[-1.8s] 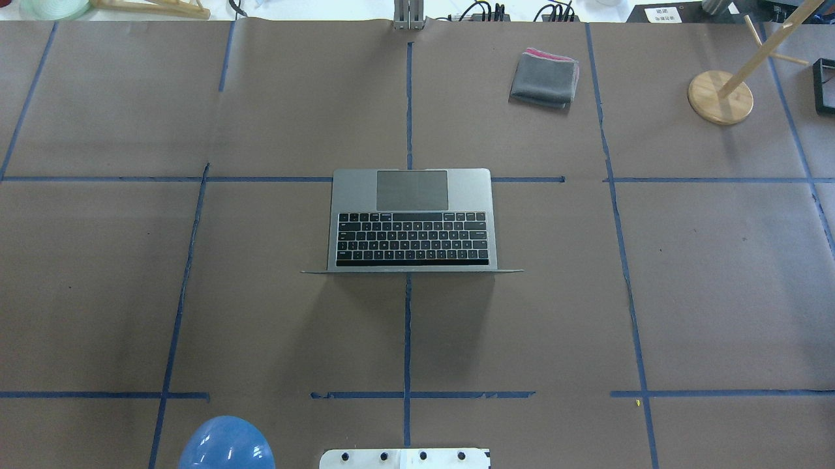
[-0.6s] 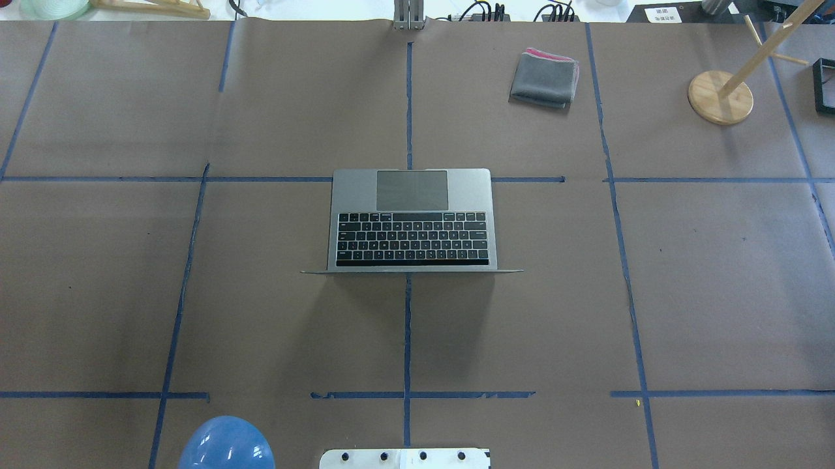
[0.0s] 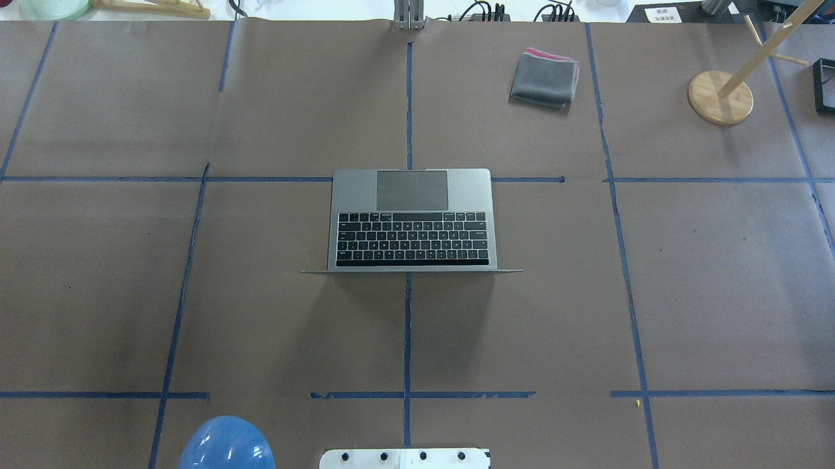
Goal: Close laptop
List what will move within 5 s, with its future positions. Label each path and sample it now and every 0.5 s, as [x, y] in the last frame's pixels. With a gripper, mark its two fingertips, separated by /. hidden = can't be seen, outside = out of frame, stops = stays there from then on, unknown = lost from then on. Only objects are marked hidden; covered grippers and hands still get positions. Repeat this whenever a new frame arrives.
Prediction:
robot's left gripper: outside outside outside [16, 141]/[79, 133] [148, 170]/[195, 157] [252, 219]/[252, 219] [315, 277]/[315, 277] [343, 308]/[344, 308] [358, 325]/[359, 325] [367, 304]/[368, 304] [352, 252]/[353, 252]
robot's right gripper: outside outside outside outside [739, 178]/[754, 180] [609, 264]/[609, 264] [530, 333]/[530, 333] [481, 346]/[481, 346] [479, 327]/[479, 327] [482, 288]/[482, 288] [474, 253]/[474, 253]

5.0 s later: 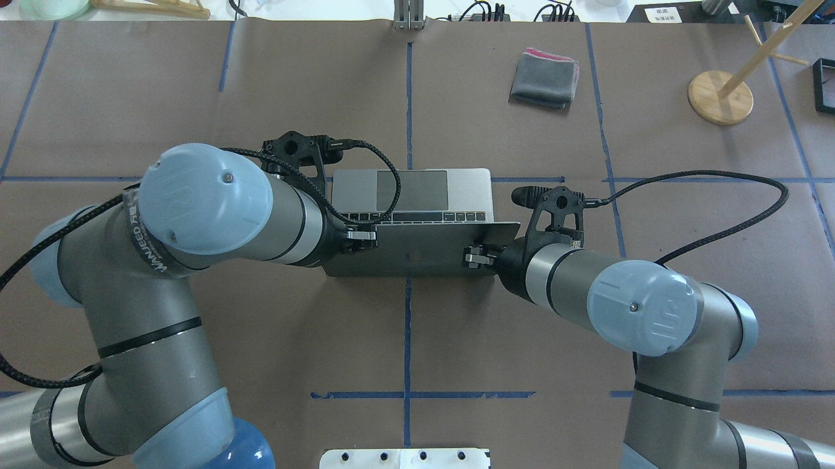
robot's left gripper: [352, 248]/[352, 248] [359, 211]/[359, 211] [353, 195]/[354, 194] [361, 188]/[361, 188] [364, 186]/[364, 186] [361, 188]/[361, 188] [358, 189]/[359, 189] [359, 183]/[361, 183] [301, 158]/[340, 149] [181, 138]/[233, 135] outside/[56, 131]
robot's right gripper: [476, 249]/[476, 249] [491, 222]/[491, 222] [479, 202]/[479, 202] [480, 188]/[480, 188] [466, 182]/[466, 182] [473, 158]/[473, 158] [472, 138]/[494, 143] [472, 121]/[518, 135] [553, 115]/[601, 128] [688, 161]/[746, 154] outside

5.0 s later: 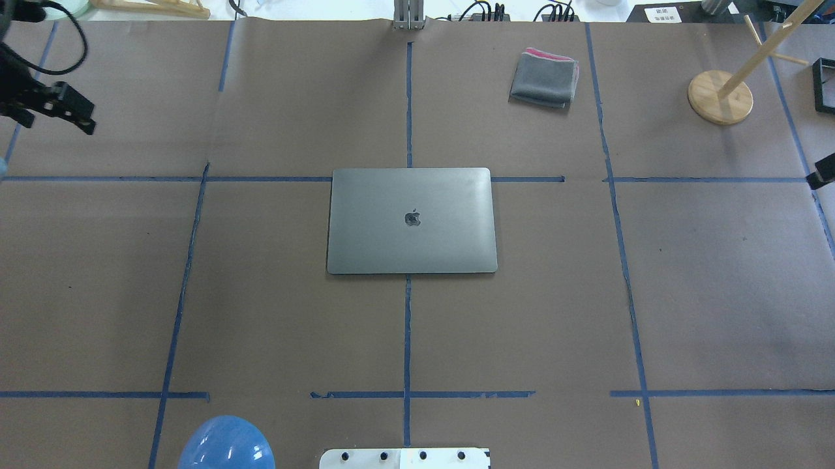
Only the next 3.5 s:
robot's left gripper: outside/[40, 131] outside outside stops

